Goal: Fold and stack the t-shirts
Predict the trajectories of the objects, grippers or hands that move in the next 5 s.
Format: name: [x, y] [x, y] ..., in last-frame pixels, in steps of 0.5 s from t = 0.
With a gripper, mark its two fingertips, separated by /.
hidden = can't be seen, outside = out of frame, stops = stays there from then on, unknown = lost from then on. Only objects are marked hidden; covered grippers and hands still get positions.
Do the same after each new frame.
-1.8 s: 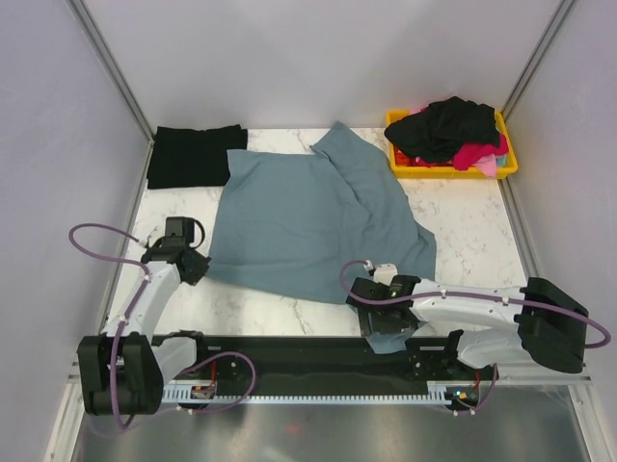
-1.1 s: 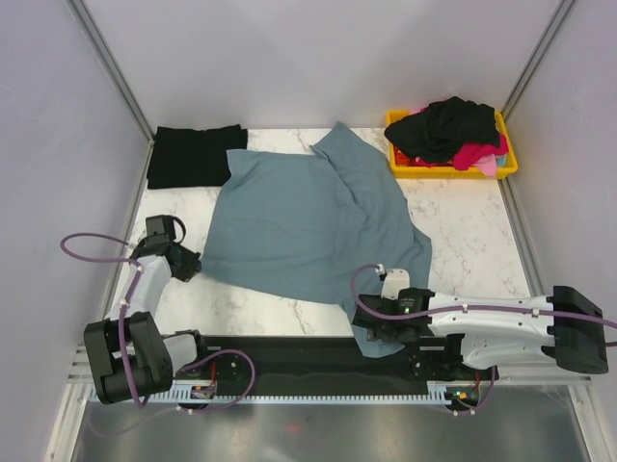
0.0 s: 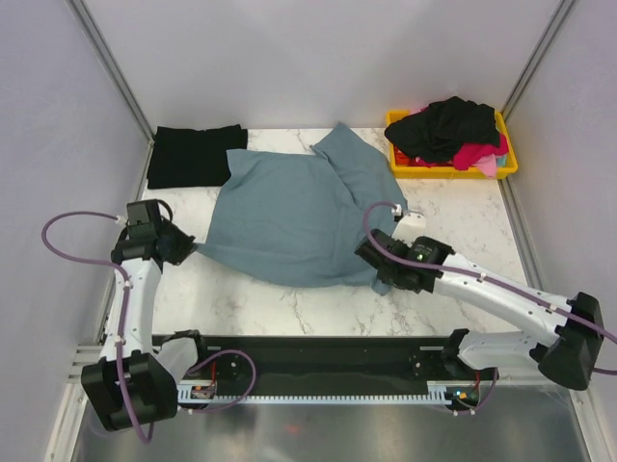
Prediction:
blue-grey t-shirt: [307, 214] [318, 204] [319, 202] [319, 202] [319, 202] [319, 202] [318, 198] [312, 184] [305, 209] [309, 207] [313, 205]
robot's left gripper: [194, 246]/[194, 246] [200, 213]/[200, 213] [212, 213]/[233, 199] [196, 239]/[219, 220] [208, 254]/[225, 235] [213, 238]/[216, 235] [207, 223]/[207, 223] [140, 147]/[140, 147] [165, 123]/[165, 123] [158, 86]/[158, 86] [185, 235]/[185, 235]
robot's right gripper: [390, 272]/[390, 272] [399, 217]/[399, 217] [379, 196]/[407, 198] [419, 219]/[447, 235] [403, 252]/[424, 268] [416, 253]/[419, 256] [428, 235]/[428, 235] [491, 157]/[491, 157] [442, 128]/[442, 128] [444, 72]/[444, 72] [418, 230]/[418, 230]

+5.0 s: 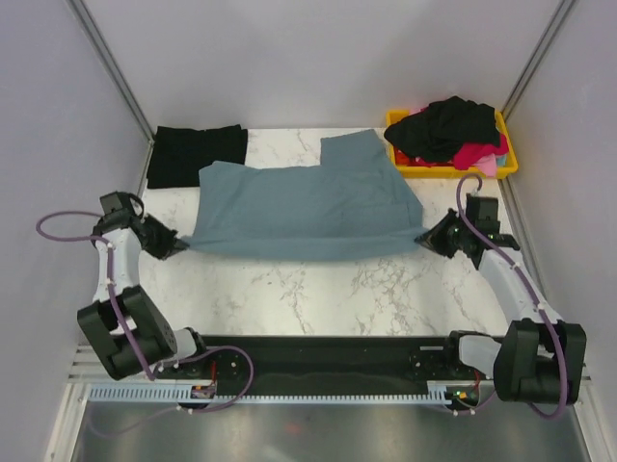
blue-grey t-shirt: [313, 205] [310, 225] [310, 229] [310, 229] [310, 229] [310, 229] [310, 229] [310, 229] [310, 229] [310, 229] [311, 222]
robot's left gripper: [185, 245]/[185, 245] [178, 274]/[185, 258] [171, 258]/[182, 236] [191, 264]/[205, 247] [189, 264]/[200, 253] [191, 236]/[206, 225] [218, 254]/[233, 246] [222, 254]/[237, 247] [223, 254]/[238, 247] [223, 254]/[237, 247] [212, 202]/[224, 196]
robot's right gripper: [418, 239]/[418, 239] [415, 255]/[433, 278] [420, 221]/[440, 242] [378, 251]/[404, 265] [380, 253]/[406, 266] [358, 173]/[387, 180] [340, 129]/[367, 131] [353, 141]/[376, 144] [354, 141]/[364, 143] [359, 143]/[359, 143] [354, 106]/[354, 106]

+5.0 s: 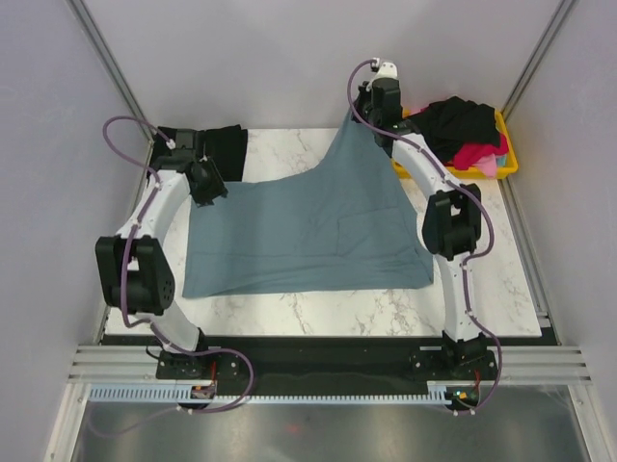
blue-grey t-shirt: [311, 222] [310, 224] [309, 228] [309, 228] [309, 231] [310, 242] [310, 249] stops
robot's left gripper: [212, 202]/[224, 196] [201, 175]/[210, 169] [203, 186]/[212, 180] [209, 189]/[209, 189] [203, 192]/[203, 192] [202, 216]/[202, 216] [199, 227]/[199, 227] [183, 259]/[208, 239] [186, 250]/[210, 234] stops
robot's right gripper: [354, 106]/[354, 106] [346, 138]/[346, 138] [345, 138]/[345, 138] [346, 140]/[346, 140] [360, 147]/[360, 147] [384, 174]/[384, 174] [403, 194]/[403, 194] [406, 240]/[429, 249] [361, 227]/[376, 229] [357, 231]/[366, 231] [355, 233]/[358, 233]

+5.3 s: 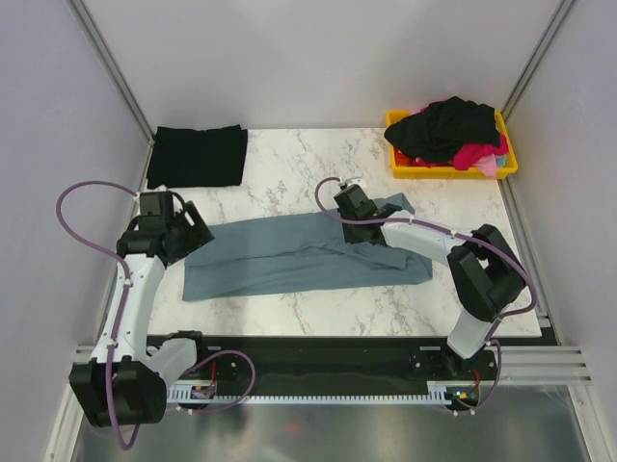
blue-grey t-shirt: [310, 251] [309, 251] [308, 251] [303, 247] [286, 239] [294, 237] [306, 235] stops
robot's left gripper: [186, 252]/[211, 237] [187, 252]/[211, 237] [187, 252]/[211, 238] [216, 266]/[239, 256] [230, 282]/[252, 273] [312, 313]/[333, 304] [326, 278]/[351, 272] [255, 283]/[284, 281] [237, 323]/[261, 317] [245, 327]/[265, 321] [255, 325]/[270, 320]
robot's right gripper: [352, 235]/[352, 235] [342, 264]/[342, 264] [344, 278]/[367, 271] [366, 260]/[390, 261] [335, 205]/[354, 206] [307, 158]/[326, 163] [308, 142]/[326, 149] [341, 133]/[366, 141] [367, 311]/[384, 313] [349, 318]/[367, 318] [346, 319]/[355, 319]

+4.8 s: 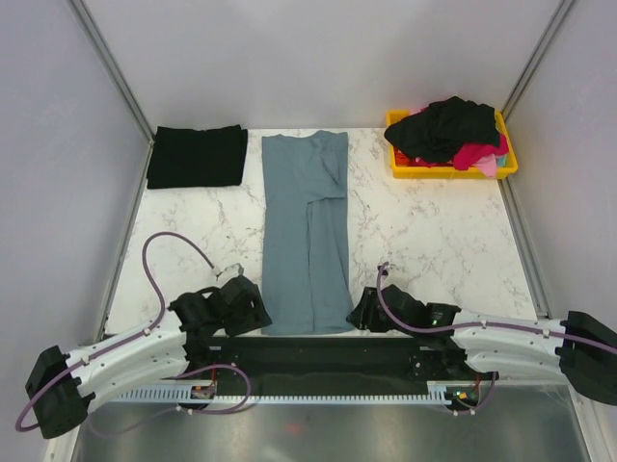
blue-grey t-shirt: [306, 234] [306, 234] [306, 226] [305, 197] [305, 194] [305, 194] [305, 193] [305, 193] [305, 193] [305, 194] [306, 201]
robot's left gripper: [249, 327]/[270, 320] [270, 321]/[270, 321] [274, 294]/[274, 294] [263, 228]/[263, 228] [271, 196]/[271, 196] [256, 184]/[279, 173] [240, 196]/[264, 186] [247, 252]/[268, 242] [254, 254]/[265, 248] [264, 249]/[264, 249] [265, 247]/[265, 247]
robot's right gripper: [347, 319]/[358, 320] [350, 319]/[350, 319] [340, 290]/[340, 290] [343, 224]/[343, 224] [342, 198]/[342, 198] [333, 177]/[351, 180] [339, 201]/[357, 203] [339, 243]/[353, 247] [343, 247]/[344, 248] [342, 247]/[342, 247] [349, 252]/[349, 252]

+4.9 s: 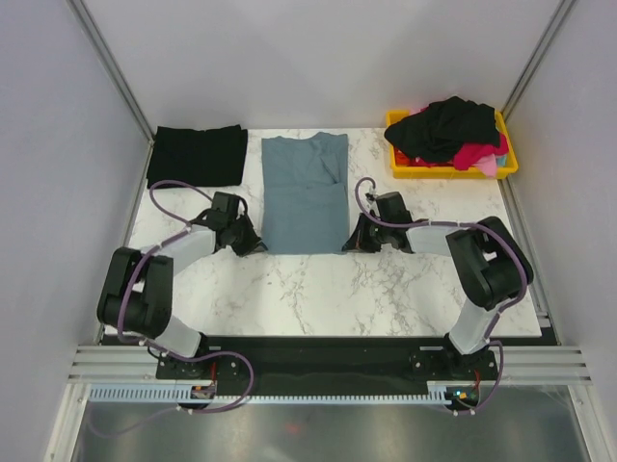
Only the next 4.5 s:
blue-grey t-shirt: [306, 195] [307, 219] [308, 226] [307, 223] [305, 217] [305, 217] [305, 217] [305, 217] [318, 218] [319, 218]
robot's left gripper: [265, 248]/[265, 248] [268, 266]/[268, 266] [261, 237]/[261, 237] [255, 209]/[255, 209] [243, 194]/[260, 183] [232, 200]/[251, 189] [246, 221]/[262, 208] [260, 215]/[265, 211] [252, 218]/[260, 212] [254, 221]/[270, 210]
robot's right gripper: [345, 249]/[345, 249] [361, 261]/[361, 261] [359, 221]/[359, 221] [344, 192]/[344, 192] [323, 174]/[338, 178] [341, 179]/[358, 183] [331, 195]/[346, 199] [330, 203]/[330, 203] [340, 197]/[362, 201] [363, 200]/[388, 207]

